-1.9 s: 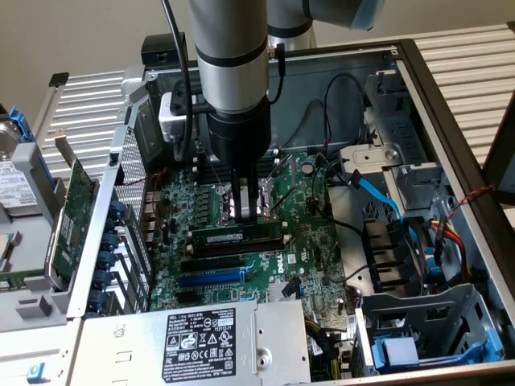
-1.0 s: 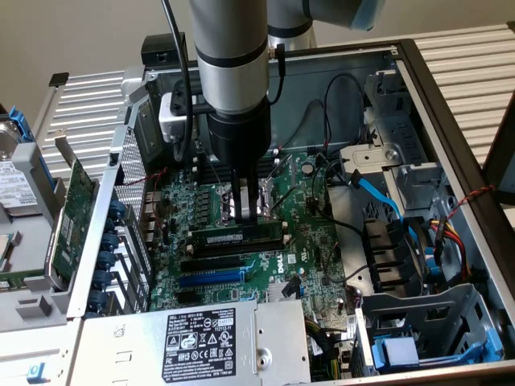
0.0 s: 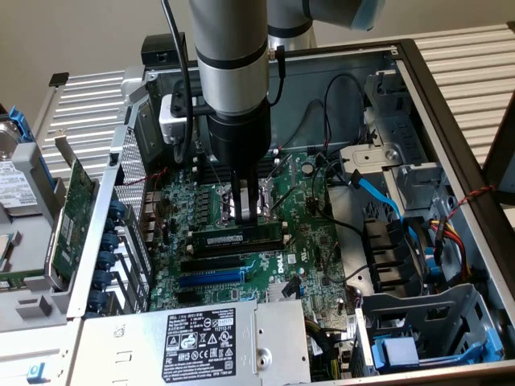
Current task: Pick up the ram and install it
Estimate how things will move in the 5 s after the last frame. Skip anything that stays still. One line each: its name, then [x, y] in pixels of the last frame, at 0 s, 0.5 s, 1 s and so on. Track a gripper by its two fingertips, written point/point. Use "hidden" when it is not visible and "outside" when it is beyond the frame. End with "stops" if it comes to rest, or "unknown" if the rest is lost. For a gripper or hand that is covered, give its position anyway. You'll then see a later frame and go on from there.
black two-finger gripper: [250, 240]/[249, 236] [250, 241]/[249, 237] [250, 242]/[249, 237] [250, 243]/[249, 235] [249, 240]/[248, 231] [248, 236]/[247, 226] [247, 233]/[246, 225] [246, 232]/[246, 226] [245, 232]/[244, 227] stops

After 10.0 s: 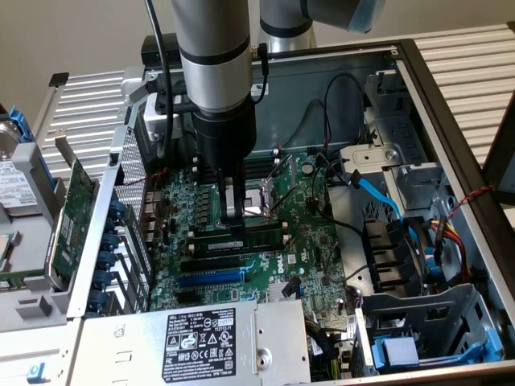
black two-finger gripper: [237, 236]/[237, 232] [238, 237]/[237, 233] [238, 237]/[238, 233] [239, 237]/[238, 233] [239, 231]/[238, 227] [239, 226]/[238, 222] stops

